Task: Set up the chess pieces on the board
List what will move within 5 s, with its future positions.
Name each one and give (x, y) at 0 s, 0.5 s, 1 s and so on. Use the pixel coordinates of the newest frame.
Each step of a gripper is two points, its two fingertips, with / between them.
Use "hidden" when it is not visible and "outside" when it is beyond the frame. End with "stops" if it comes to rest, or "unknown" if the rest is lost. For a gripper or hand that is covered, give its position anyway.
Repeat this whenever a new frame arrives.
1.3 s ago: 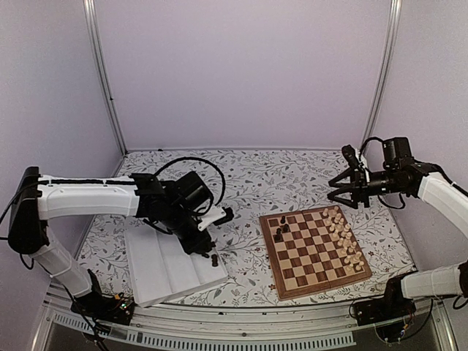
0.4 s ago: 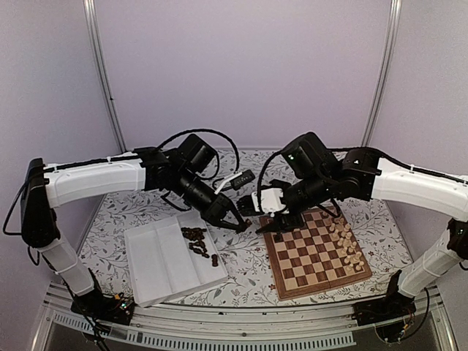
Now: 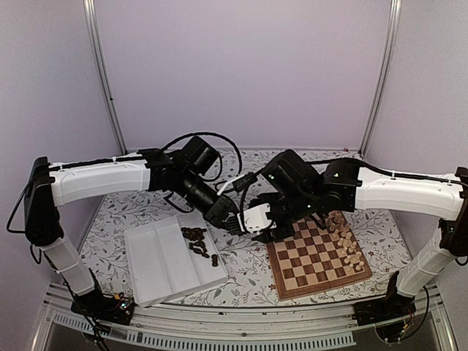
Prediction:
dark chess piece: hidden hidden hidden (266, 197) (267, 198) (268, 198) (273, 197) (280, 218) (283, 239) (285, 255) (287, 263)
robot's left gripper: (246, 230)/(247, 231) (247, 233)/(248, 234) (231, 222)/(235, 227) (241, 195)/(247, 213) (257, 188)/(262, 206) (269, 194)/(271, 203) (274, 190)/(276, 194) (281, 215)/(282, 218) (285, 233)/(286, 236) (289, 251)/(289, 254) (291, 259)/(291, 262)
robot's right gripper: (253, 240)/(246, 220) (249, 235)/(246, 225) (252, 228)/(251, 223) (267, 205)/(265, 201) (267, 208)/(264, 204) (267, 209)/(264, 205) (276, 219)/(268, 198) (328, 215)/(332, 198) (332, 199)/(342, 184) stops

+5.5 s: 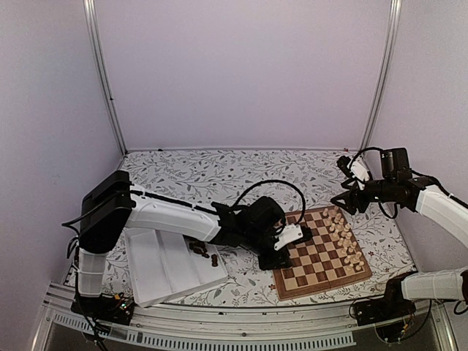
robot's left gripper: (288, 257)/(291, 266) (270, 198)/(278, 214) (266, 216)/(273, 228) (276, 224)/(282, 235) (278, 234)/(282, 245) (281, 238)/(284, 249) (283, 242)/(285, 253) (285, 243)/(286, 255) (272, 206)/(277, 225) (206, 230)/(218, 239) (201, 246)/(213, 250)

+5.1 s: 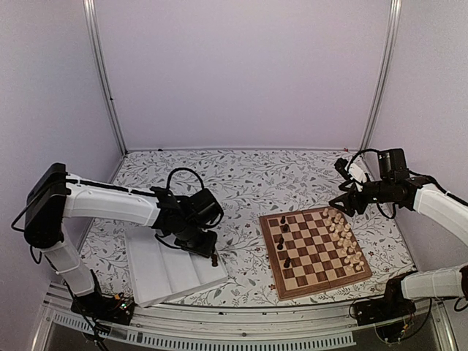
stout dark chess piece: (214, 260) hidden hidden (220, 226) (253, 201) (263, 195) hidden (271, 201) (277, 212) (275, 223) (275, 227)
robot's left gripper: (202, 249)/(213, 253) (208, 262)/(218, 265) (209, 263)/(215, 266) (214, 228)/(218, 230) (252, 204)/(255, 208) (260, 196)/(264, 200) (260, 194)/(268, 202) (230, 185)/(245, 200) (189, 173)/(207, 186) stops
robot's right gripper: (330, 203)/(340, 188) (330, 204)/(340, 188) (330, 204)/(339, 189) (322, 174)/(326, 160) (277, 190)/(274, 185) (264, 196)/(264, 193) (262, 194)/(263, 194) (272, 201)/(273, 199) (274, 212)/(275, 210) (272, 226)/(273, 223) (272, 228)/(273, 226)

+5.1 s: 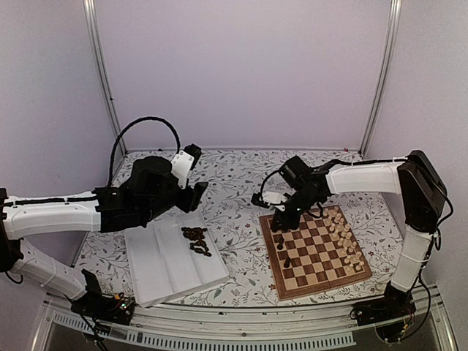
dark chess piece: (206, 254) (206, 254) (206, 254) (206, 254) (206, 254) (207, 254) (209, 250) (210, 238) (211, 221) stops
robot's left gripper: (187, 173)/(206, 184) (185, 186)/(201, 194) (186, 213)/(195, 218) (194, 223)/(203, 230) (198, 238)/(203, 249) (198, 250)/(201, 258) (201, 257)/(202, 261) (201, 239)/(203, 243) (206, 224)/(208, 227) stops
robot's right gripper: (272, 229)/(273, 225) (268, 214)/(272, 204) (303, 199)/(308, 189) (303, 201)/(308, 190) (303, 202)/(307, 191) (303, 202)/(307, 191) (302, 203)/(306, 192) (276, 195)/(278, 185) (229, 215)/(229, 210) (215, 224)/(214, 220) (212, 220)/(212, 220)

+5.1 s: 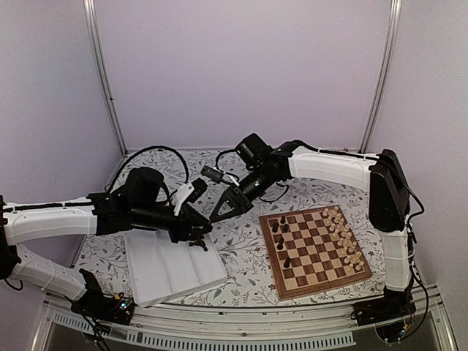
dark chess piece: (211, 221) (210, 221) (224, 219) (254, 213) (269, 222) (275, 233) (277, 236) stops
dark chess pawn: hidden hidden hidden (202, 230) (202, 230) (202, 230) (202, 230) (202, 230) (205, 228) (215, 227) hidden
robot's left gripper: (208, 223)/(211, 229) (207, 226)/(210, 232) (208, 234)/(209, 236) (200, 228)/(202, 230) (200, 228)/(201, 230) (200, 229)/(201, 231) (199, 230)/(201, 232) (199, 230)/(201, 232) (202, 232)/(203, 233) (218, 231)/(218, 232) (225, 238)/(225, 239)
robot's right gripper: (212, 221)/(212, 220) (213, 220)/(213, 219) (220, 215)/(220, 214) (257, 205)/(258, 203) (272, 222)/(272, 220) (276, 232)/(276, 230) (277, 236)/(278, 234) (278, 237)/(278, 233) (275, 230)/(276, 221) (249, 223)/(245, 206) (233, 238)/(226, 220)

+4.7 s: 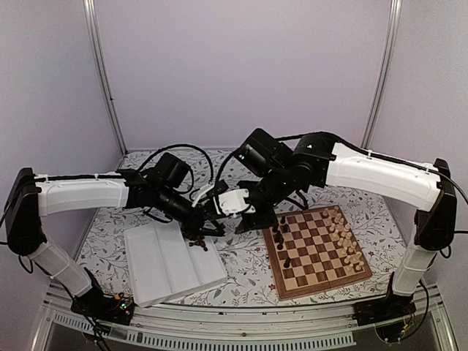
dark chess pawn: (221, 227) hidden hidden hidden (250, 194) (252, 195) (262, 196) (284, 197) (295, 208) (297, 227) (298, 240)
robot's left gripper: (222, 233)/(223, 234) (225, 240)/(226, 240) (226, 242)/(227, 243) (211, 217)/(213, 224) (234, 193)/(240, 209) (249, 188)/(254, 199) (255, 190)/(256, 193) (288, 182)/(289, 184) (296, 207)/(297, 209) (303, 231)/(304, 233) (303, 232)/(305, 239)
robot's right gripper: (238, 233)/(232, 214) (232, 242)/(225, 225) (229, 240)/(227, 235) (244, 227)/(243, 222) (255, 202)/(254, 198) (254, 203)/(253, 199) (257, 207)/(255, 198) (323, 196)/(328, 182) (330, 198)/(338, 184) stops

